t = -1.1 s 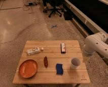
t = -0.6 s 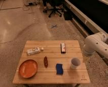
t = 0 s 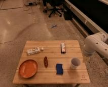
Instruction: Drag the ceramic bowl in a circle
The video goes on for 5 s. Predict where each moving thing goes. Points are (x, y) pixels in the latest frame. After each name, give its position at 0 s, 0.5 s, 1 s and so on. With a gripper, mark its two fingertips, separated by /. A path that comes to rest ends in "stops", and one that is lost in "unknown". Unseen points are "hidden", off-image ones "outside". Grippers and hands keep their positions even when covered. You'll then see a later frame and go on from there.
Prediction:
robot's right gripper: (84, 62)/(81, 52) (84, 62)/(81, 52) (79, 62)/(76, 51) (67, 62)/(63, 52) (57, 68)/(52, 58) (53, 72)/(47, 62) (53, 72)/(47, 62) (45, 73)/(38, 64) (39, 76)/(31, 68) (37, 77)/(30, 71) (35, 72)/(34, 71)

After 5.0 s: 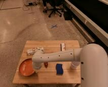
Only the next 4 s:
orange ceramic bowl: (28, 67) (34, 62) (37, 66) (33, 73) (24, 78) (19, 75) (21, 67) (28, 64) (34, 62)
robot's right gripper: (35, 72)/(34, 71) (39, 67)/(38, 67) (44, 70)/(43, 70) (42, 80)/(41, 79) (33, 84)/(32, 83) (26, 79)/(25, 79) (27, 70)/(26, 70) (35, 65)/(34, 65) (42, 68)/(41, 67)

